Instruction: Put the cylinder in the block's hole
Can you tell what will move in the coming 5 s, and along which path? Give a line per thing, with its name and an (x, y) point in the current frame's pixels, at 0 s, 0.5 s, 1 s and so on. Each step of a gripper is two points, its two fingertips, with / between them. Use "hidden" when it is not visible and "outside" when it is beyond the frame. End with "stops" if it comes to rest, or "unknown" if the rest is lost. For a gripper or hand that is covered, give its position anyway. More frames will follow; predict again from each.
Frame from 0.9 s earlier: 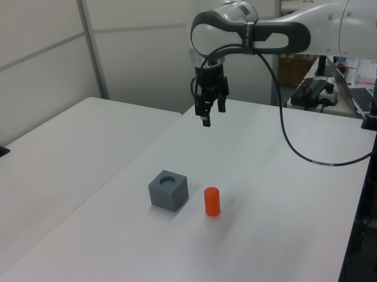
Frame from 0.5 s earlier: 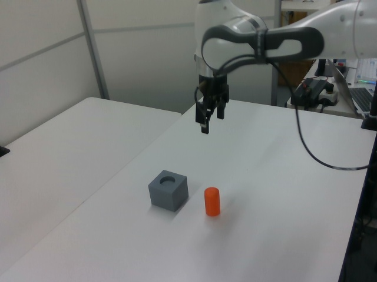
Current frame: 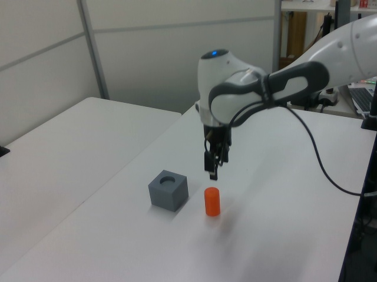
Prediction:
orange cylinder: (212, 202) (212, 202) (211, 203) (186, 166) (171, 155) (171, 163) (170, 169) (167, 169) (167, 172) (172, 174) (177, 177)
gripper: (224, 162)/(214, 178) (217, 185)/(209, 202) (212, 195)/(208, 205) (187, 157)/(181, 165) (175, 147)/(168, 154) (174, 155)/(167, 162) (174, 162)/(167, 169) (171, 161)/(164, 168) (170, 164)/(163, 172) (171, 163)/(162, 172) (175, 151)/(162, 164)

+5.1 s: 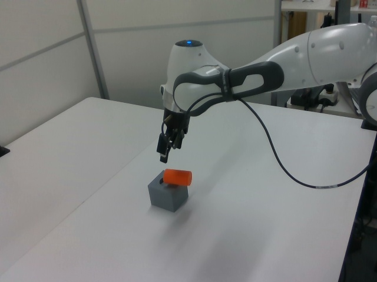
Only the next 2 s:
orange cylinder: (177, 177) (176, 180) (184, 196) (227, 214) (257, 232)
gripper: (177, 149)/(164, 162) (205, 132)/(192, 144) (213, 123)/(199, 135) (217, 121)/(203, 133) (219, 119)/(205, 131)

